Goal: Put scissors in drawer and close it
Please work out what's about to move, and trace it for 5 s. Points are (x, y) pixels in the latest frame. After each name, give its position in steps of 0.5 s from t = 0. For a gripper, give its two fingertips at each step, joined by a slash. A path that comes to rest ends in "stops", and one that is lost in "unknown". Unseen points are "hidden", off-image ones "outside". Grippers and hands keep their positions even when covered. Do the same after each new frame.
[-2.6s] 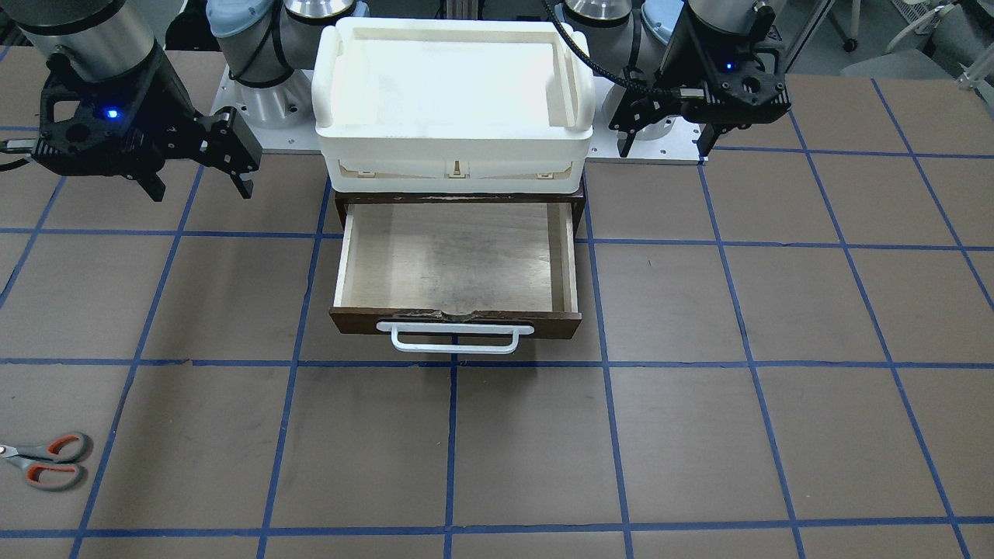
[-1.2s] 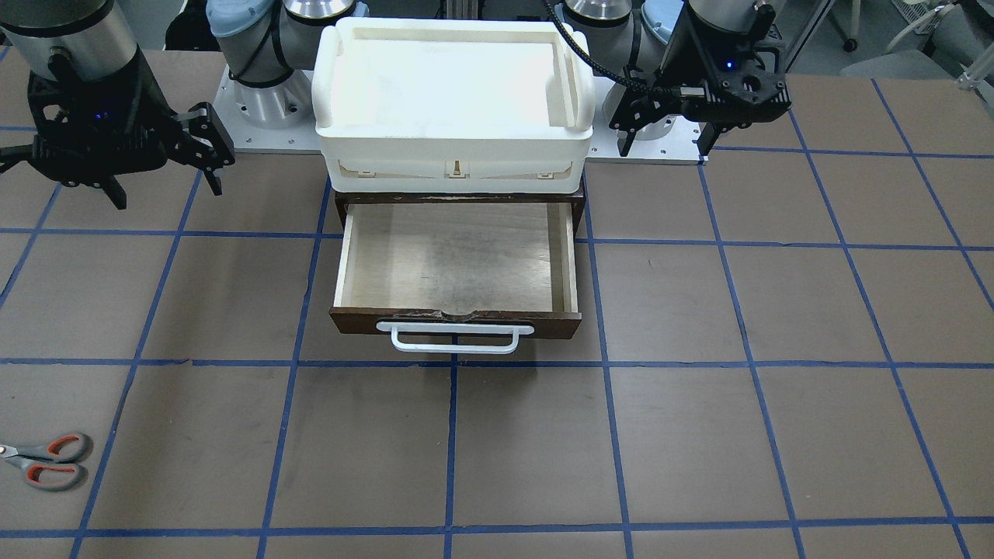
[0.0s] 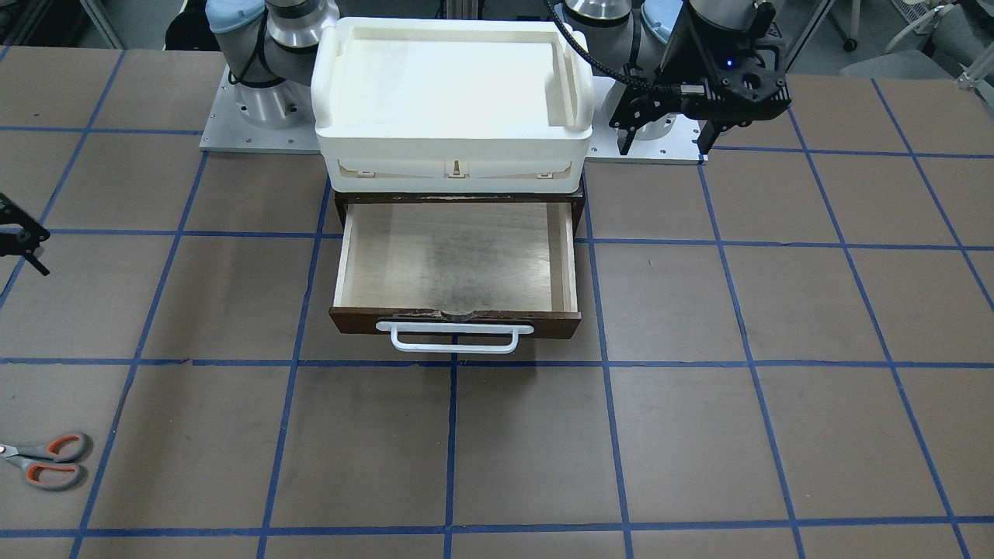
orange and grey scissors: (19, 458) (19, 458) (19, 458) (19, 458) (19, 458) (19, 458) (19, 458) (19, 458) (19, 458) (20, 453) (50, 428)
robot's right gripper: (31, 291)/outside (10, 337)/outside (17, 374)/outside (27, 394)/outside (28, 411)/outside (23, 424)/outside (33, 426)/outside (36, 429)/outside (38, 434)/(8, 481) (34, 442)/(21, 464) (27, 430)/(13, 453)

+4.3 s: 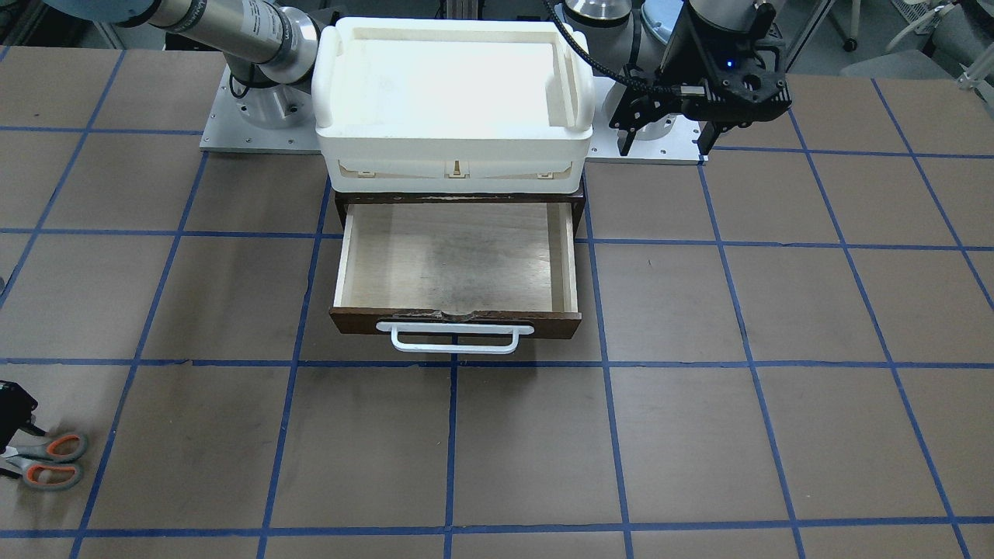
orange and grey scissors: (19, 458) (21, 447) (89, 404) (164, 359) (255, 317) (369, 283) (434, 264) (450, 260) (462, 261) (465, 270) (467, 279)
robot's right gripper: (38, 436)/(14, 475) (32, 437)/(19, 459) (34, 413)/(21, 437) (120, 351)/(108, 376) (268, 303)/(259, 327) (382, 265)/(375, 287) (440, 241)/(436, 261) (459, 244)/(456, 264) (461, 253)/(458, 273) (466, 256)/(462, 279) (472, 227)/(455, 280)

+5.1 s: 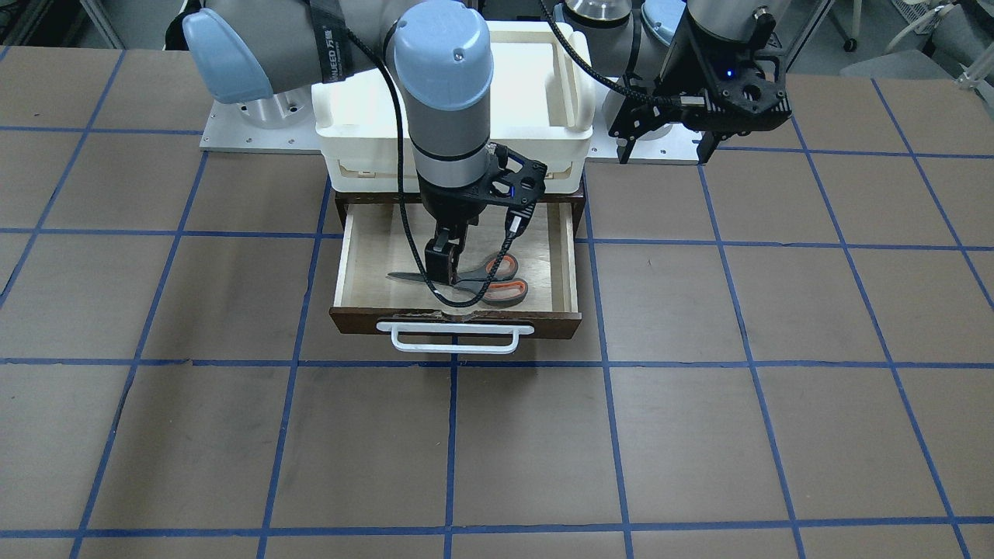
orange and grey scissors: (467, 281) (467, 281) (467, 281) (467, 281) (467, 281) (467, 281) (468, 257) (469, 227) hidden hidden hidden
wooden drawer with white handle: (457, 270) (457, 270) (457, 270) (457, 270) (457, 270) (457, 270) (459, 253) (461, 230) (461, 221) stops
robot's left gripper: (699, 155)/(625, 157) (688, 194)/(613, 200) (627, 259)/(550, 264) (560, 344)/(485, 350) (520, 390)/(451, 396) (496, 385)/(431, 387) (498, 336)/(435, 337) (502, 288)/(441, 289) (513, 245)/(454, 247) (513, 251)/(452, 252) (537, 268)/(465, 265)
robot's right gripper: (470, 225)/(449, 278) (422, 240)/(360, 277) (323, 245)/(241, 267) (267, 245)/(183, 257) (266, 245)/(184, 251) (263, 234)/(180, 239) (264, 226)/(179, 231) stops

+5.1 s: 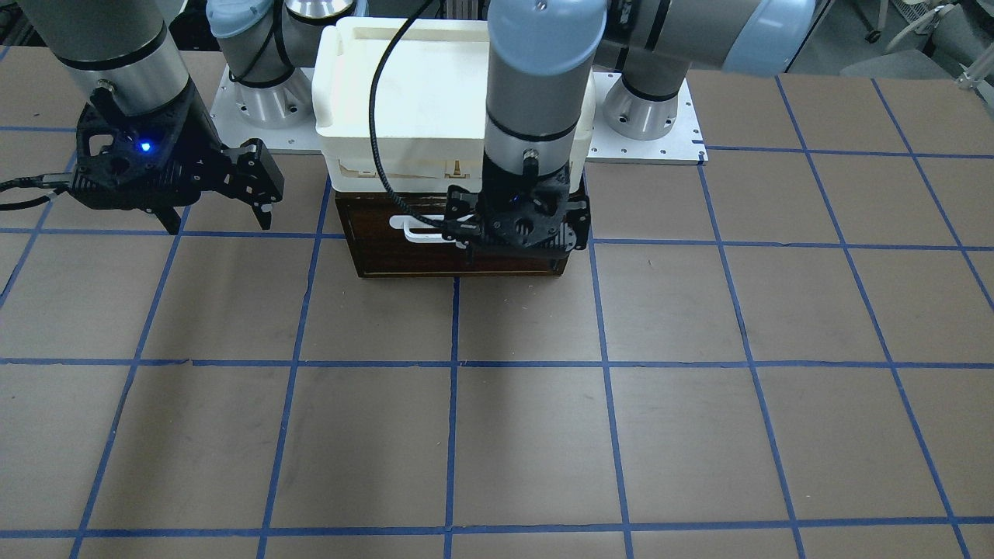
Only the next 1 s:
robot's left gripper: (549, 260)/(475, 256) (633, 155)/(554, 154) (685, 144)/(608, 146)

